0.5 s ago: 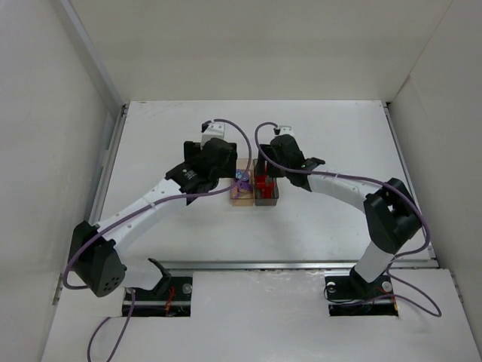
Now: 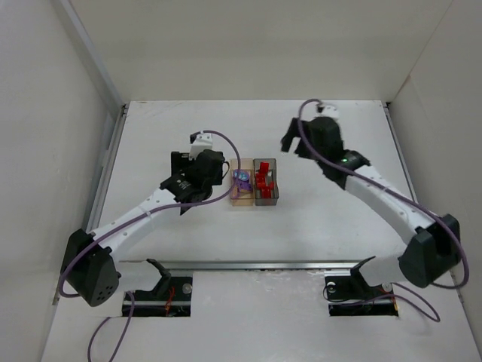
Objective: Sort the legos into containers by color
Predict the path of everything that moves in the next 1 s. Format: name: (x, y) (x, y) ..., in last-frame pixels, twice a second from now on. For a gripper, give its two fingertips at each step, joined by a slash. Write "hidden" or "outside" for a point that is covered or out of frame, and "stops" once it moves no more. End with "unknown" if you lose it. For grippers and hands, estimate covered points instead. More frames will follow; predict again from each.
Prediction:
robot's left gripper: (180, 170)/(210, 170) (163, 178)/(192, 171) (165, 179)/(193, 172)
robot's right gripper: (286, 139)/(310, 144) (365, 140)/(389, 153) (363, 144)/(388, 157)

